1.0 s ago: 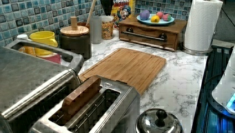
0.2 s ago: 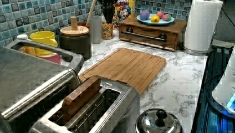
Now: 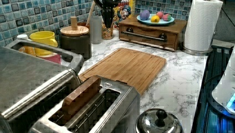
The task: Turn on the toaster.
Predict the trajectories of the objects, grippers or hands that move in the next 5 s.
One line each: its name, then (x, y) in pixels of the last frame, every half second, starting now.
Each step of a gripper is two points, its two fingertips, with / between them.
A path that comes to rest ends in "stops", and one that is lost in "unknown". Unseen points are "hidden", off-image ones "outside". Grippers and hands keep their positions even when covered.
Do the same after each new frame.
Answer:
brown toy bread slice: (82, 100) (82, 100) (82, 100) (82, 100) (82, 100) (82, 100) (82, 100) (82, 101) (81, 105) (80, 110) (79, 111)
black robot gripper: (108, 28)/(109, 27) (113, 33)/(115, 32) (116, 43)/(118, 42) (116, 59)/(118, 58) (118, 66)/(120, 64) (119, 69)/(121, 68) (121, 77)/(123, 75) (120, 83)/(122, 82) (120, 90)/(122, 89) (120, 97)/(122, 95) (119, 98)/(120, 97)

